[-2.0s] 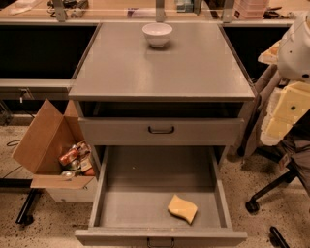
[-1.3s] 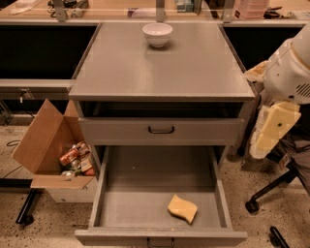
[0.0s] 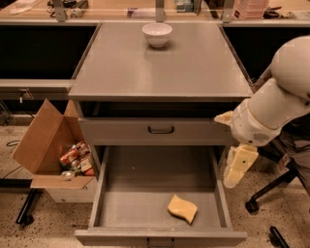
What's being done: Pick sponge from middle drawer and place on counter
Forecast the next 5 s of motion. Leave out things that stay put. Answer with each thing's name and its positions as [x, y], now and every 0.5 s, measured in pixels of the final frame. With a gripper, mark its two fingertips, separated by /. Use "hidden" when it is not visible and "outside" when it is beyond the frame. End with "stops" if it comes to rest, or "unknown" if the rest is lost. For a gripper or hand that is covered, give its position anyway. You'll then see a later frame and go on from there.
white robot gripper with yellow fingers: [215, 119]/[229, 186] [206, 134]/[219, 195] [199, 148]/[210, 205] [196, 157]/[205, 211] [194, 159]/[203, 212] [191, 162]/[202, 214] [189, 166]/[202, 215] [186, 169]/[199, 217] [184, 172]/[196, 218] [183, 175]/[195, 221] [183, 179]/[194, 224]

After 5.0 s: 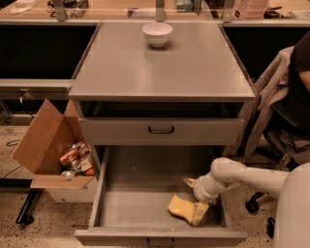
yellow sponge: [183, 209] [182, 208] [181, 204] [182, 200] [184, 196] [186, 193] [187, 193] [188, 186] [190, 176] [192, 162] [197, 140]
white robot gripper with yellow fingers: [183, 179]/[194, 224] [184, 184]/[193, 223] [184, 190]/[189, 217] [185, 192]/[188, 213] [189, 188]/[192, 209] [191, 185]/[195, 207] [191, 184]/[196, 206] [193, 177]/[198, 200] [195, 167]/[200, 191] [198, 153]/[202, 178] [203, 131]/[205, 156]

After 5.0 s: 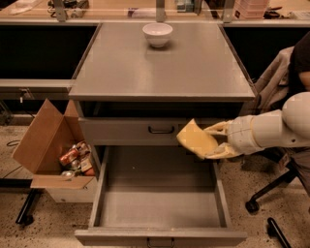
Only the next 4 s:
yellow sponge: [197, 140] [199, 132] [201, 103] [197, 82] [190, 67] [186, 58] [181, 53] [173, 72] [173, 73]
white robot gripper with yellow fingers: [203, 131]/[205, 156] [206, 124]/[207, 150] [209, 95]/[209, 121] [205, 76]/[203, 99] [199, 62]/[193, 84] [196, 55]/[187, 75] [191, 50]/[181, 70] [191, 45]/[176, 77] [196, 39]/[174, 84]

